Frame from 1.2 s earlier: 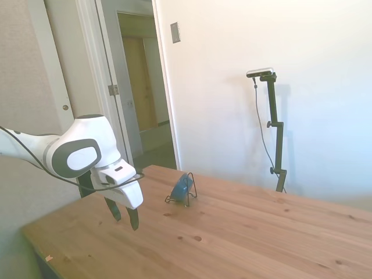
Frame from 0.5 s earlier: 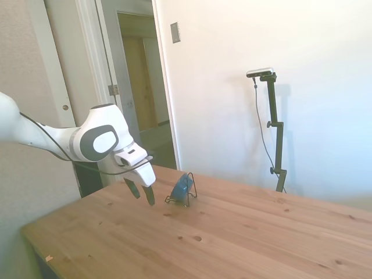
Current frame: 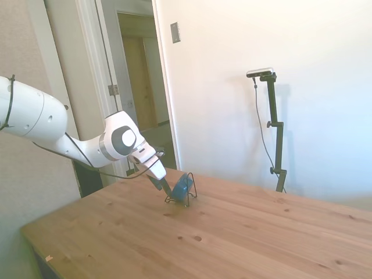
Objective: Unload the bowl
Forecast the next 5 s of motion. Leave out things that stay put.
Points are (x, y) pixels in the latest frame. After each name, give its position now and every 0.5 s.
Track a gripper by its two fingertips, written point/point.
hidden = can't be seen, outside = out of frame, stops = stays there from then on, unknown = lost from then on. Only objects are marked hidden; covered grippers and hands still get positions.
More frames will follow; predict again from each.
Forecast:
blue bowl: (182, 187) (182, 187) (182, 187) (182, 187) (182, 187) (181, 187) (180, 186) (178, 183) (170, 181) (168, 186) (183, 202)
gripper: (165, 196)/(155, 191) (174, 187)/(166, 183) (182, 183)/(175, 180) (185, 183)/(178, 181) (184, 183)/(178, 182) (184, 184)/(179, 183) (182, 184)/(180, 184) (178, 185)/(178, 185) (167, 180)/(167, 180) (174, 186)/(174, 186) (192, 207)/(192, 207)

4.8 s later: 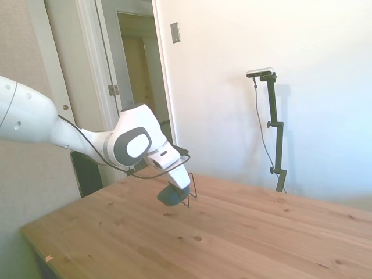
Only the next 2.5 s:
blue bowl: (173, 194) (198, 215) (207, 213) stops
gripper: (183, 198)/(183, 198) (206, 221)/(206, 221) (217, 222)/(217, 222) (215, 225)/(214, 223) (215, 218)/(209, 212) (193, 202)/(181, 192)

